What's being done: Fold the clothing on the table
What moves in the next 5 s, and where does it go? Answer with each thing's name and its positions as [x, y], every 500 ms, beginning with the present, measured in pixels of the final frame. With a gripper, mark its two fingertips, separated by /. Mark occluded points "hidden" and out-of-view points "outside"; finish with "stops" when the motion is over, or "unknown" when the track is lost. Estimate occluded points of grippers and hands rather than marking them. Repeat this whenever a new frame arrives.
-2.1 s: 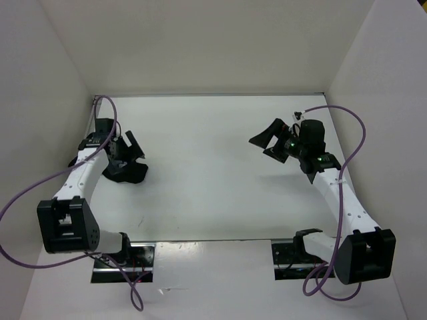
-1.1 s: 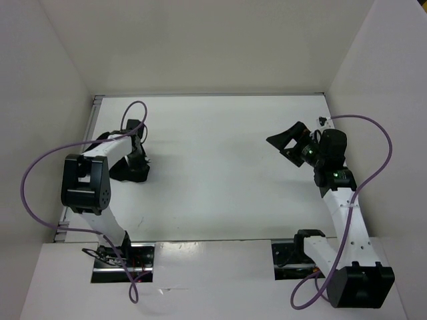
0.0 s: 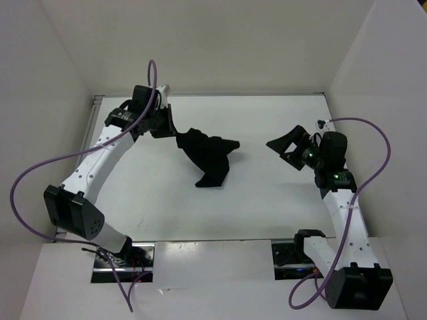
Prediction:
black cloth garment: [208, 155] [199, 157] [193, 155] [187, 154] [184, 154] [183, 155] [185, 155] [190, 153] [197, 151] [201, 162] [192, 172]
robot's left gripper: [177, 134]/[177, 134] [162, 157]/[162, 157] [208, 129]/[208, 129] [189, 108]/[189, 108] [169, 125]/[184, 116] [161, 156]/[178, 150] [168, 168]/[184, 162] [179, 166]/[180, 166] [179, 154]/[179, 154] [180, 172]/[180, 172] [168, 170]/[168, 170]
robot's right gripper: [268, 143]/[280, 154] [267, 144]/[279, 155] [267, 144]/[278, 156] [267, 144]/[278, 156] [258, 145]/[273, 154] [207, 156]/[222, 155] [199, 156]/[209, 154] [207, 159]/[207, 159] [226, 153]/[226, 153] [254, 156]/[254, 156] [285, 156]/[285, 156]

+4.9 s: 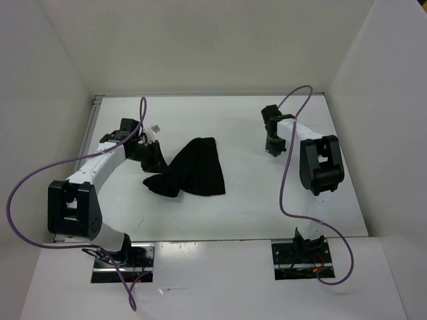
black cloth garment: [192, 171] [190, 173] [189, 174] [196, 169] [213, 158] [218, 157] [218, 157] [218, 157] [217, 160] [215, 164] [212, 168]
robot's left gripper: [171, 172]/[171, 172] [166, 172]/[168, 171] [169, 172]/[170, 171] [171, 173]/[171, 173] [172, 185]/[181, 177] [175, 141]/[184, 136] [189, 133]/[198, 129] [200, 132]/[206, 130] [223, 130]/[223, 130] [209, 129]/[209, 129] [236, 137]/[236, 137]
robot's right gripper: [276, 156]/[276, 156] [268, 156]/[274, 157] [217, 167]/[229, 169] [216, 183]/[216, 183] [232, 131]/[243, 133] [232, 148]/[244, 151] [233, 147]/[245, 150] [239, 156]/[251, 159] [247, 154]/[259, 158] [251, 151]/[263, 155] [262, 142]/[274, 148]

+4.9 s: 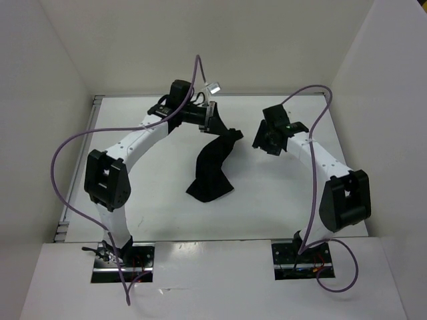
black cloth garment: [213, 167] [209, 169] [208, 167] [208, 169] [206, 172] [204, 173] [213, 155] [215, 93] [220, 135] [212, 162] [209, 165]
robot's left gripper: [230, 134]/[230, 134] [210, 120]/[210, 120] [189, 142]/[189, 142] [183, 145]/[183, 145] [179, 148]/[179, 148] [175, 151]/[175, 151] [178, 135]/[178, 135] [174, 69]/[174, 69] [169, 108]/[169, 108] [176, 129]/[179, 124] [171, 123]/[177, 115]
robot's right gripper: [256, 146]/[268, 151] [281, 139]/[294, 147] [265, 148]/[275, 153] [236, 148]/[245, 151] [234, 146]/[242, 149] [229, 153]/[231, 154] [246, 129]/[246, 129] [255, 80]/[255, 80] [268, 99]/[268, 99] [255, 128]/[258, 130] [262, 121]/[269, 124]

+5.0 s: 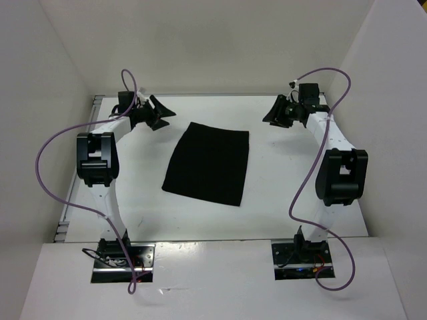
black cloth garment: [209, 165] [209, 165] [210, 167] [210, 170] [211, 173] [213, 169] [214, 163] [216, 156] [215, 162] [213, 169] [212, 172]
robot's left gripper: [170, 123]/[176, 114] [179, 132]/[186, 126] [195, 126]/[197, 124] [196, 134]/[196, 134] [194, 136]/[194, 136] [192, 134]/[192, 134] [189, 109]/[189, 109] [187, 130]/[187, 130] [185, 138]/[185, 138] [185, 161]/[185, 161] [179, 174]/[185, 169]
robot's right gripper: [263, 120]/[269, 123] [254, 134]/[260, 138] [254, 141]/[260, 144] [252, 139]/[258, 142] [245, 137]/[250, 139] [245, 136]/[245, 136] [252, 112]/[252, 112] [252, 129]/[252, 129] [248, 158]/[248, 158] [248, 166]/[248, 166] [245, 185]/[250, 187]

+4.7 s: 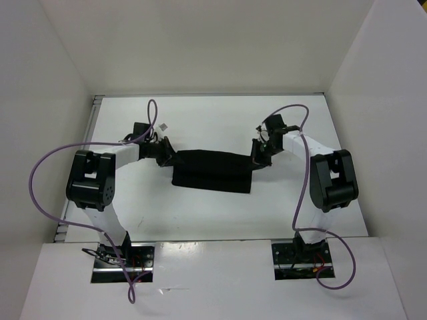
robot's left gripper: [184, 163]/[184, 163] [178, 173]/[184, 168] [186, 154]/[186, 154] [187, 162]/[187, 162] [188, 164]/[188, 164] [187, 152]/[190, 150] [183, 181]/[186, 179] [177, 188]/[180, 187] [174, 156]/[179, 153] [175, 156]/[179, 154] [178, 155]/[179, 155]
robot's right gripper: [246, 170]/[246, 170] [246, 183]/[251, 184] [234, 164]/[235, 164] [213, 167]/[213, 167] [218, 192]/[218, 192] [242, 160]/[245, 162] [248, 162]/[252, 164] [251, 164]/[255, 167] [251, 161]/[256, 164] [250, 156]/[255, 159] [250, 156]/[255, 158]

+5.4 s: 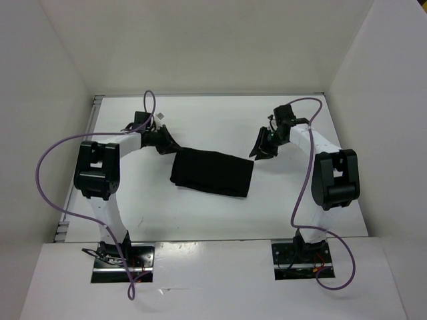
robot's left gripper: [183, 149]/[183, 149] [184, 143]/[184, 143] [183, 143]/[183, 143] [181, 143]/[181, 143] [181, 133]/[181, 133] [174, 148]/[179, 142] [170, 157]/[171, 156] [173, 162]/[177, 159] [174, 166]/[174, 166] [173, 172]/[173, 172] [172, 173]/[172, 173]
robot's right gripper: [250, 156]/[255, 158] [251, 162]/[251, 162] [242, 186]/[242, 186] [239, 192]/[239, 192] [239, 193]/[239, 193] [241, 183]/[245, 184] [241, 163]/[245, 165] [237, 164]/[241, 166] [207, 166]/[213, 164] [214, 167]/[221, 164] [204, 171]/[210, 166]

